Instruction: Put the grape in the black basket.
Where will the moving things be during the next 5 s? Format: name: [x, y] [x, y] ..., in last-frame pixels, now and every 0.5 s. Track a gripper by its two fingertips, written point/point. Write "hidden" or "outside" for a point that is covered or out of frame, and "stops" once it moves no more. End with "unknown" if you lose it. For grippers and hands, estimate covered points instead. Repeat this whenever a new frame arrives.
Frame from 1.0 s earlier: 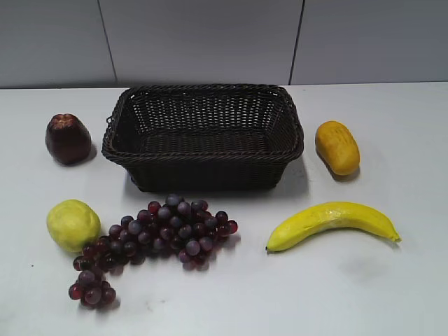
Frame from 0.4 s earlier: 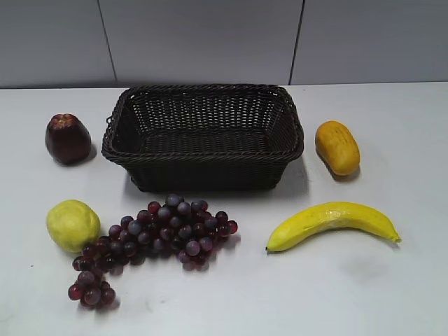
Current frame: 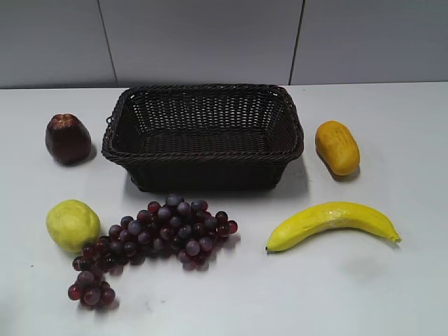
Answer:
bunch of purple grapes: [154, 242] [154, 242] [154, 242] [154, 242] [153, 245] [151, 251] [194, 179] [174, 36] [186, 36] [191, 103] [196, 142]
robot's left gripper: outside outside [103, 118]/[132, 147] [166, 192]/[186, 236] [181, 218]/[196, 261] [183, 241]/[191, 263] [201, 158]/[213, 177] outside [199, 11]/[213, 24] [199, 122]/[209, 134] [192, 91]/[215, 114]

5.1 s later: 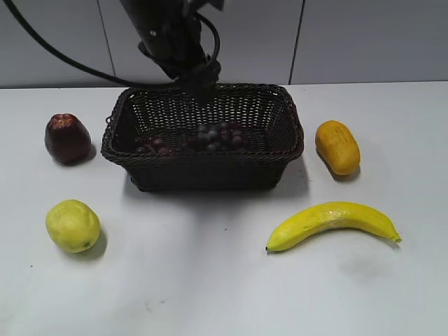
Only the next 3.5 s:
robot's left gripper: [188, 77]/[213, 100] [84, 5]/[122, 19] [10, 8]/[53, 19] outside outside outside stops

